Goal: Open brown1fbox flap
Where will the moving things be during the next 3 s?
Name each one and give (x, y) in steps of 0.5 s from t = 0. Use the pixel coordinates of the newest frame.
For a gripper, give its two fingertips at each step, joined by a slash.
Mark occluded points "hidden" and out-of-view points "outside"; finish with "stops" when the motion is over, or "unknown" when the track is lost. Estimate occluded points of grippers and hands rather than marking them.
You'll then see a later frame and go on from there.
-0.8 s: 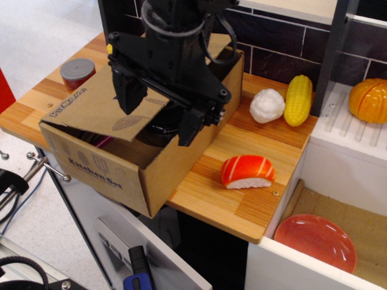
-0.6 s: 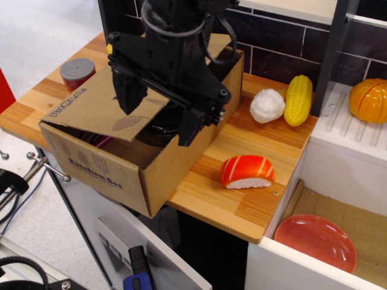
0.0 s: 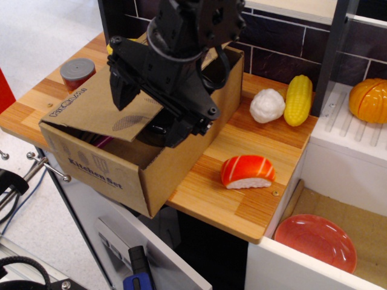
brown cardboard box flap: (139, 81) (136, 79) (122, 70) (107, 61) (89, 39) (75, 32) (65, 39)
black robot gripper: (120, 110)/(169, 147) (113, 100)/(156, 143) (104, 64)/(139, 115) (95, 28)/(122, 87) (33, 7)/(56, 37) outside outside

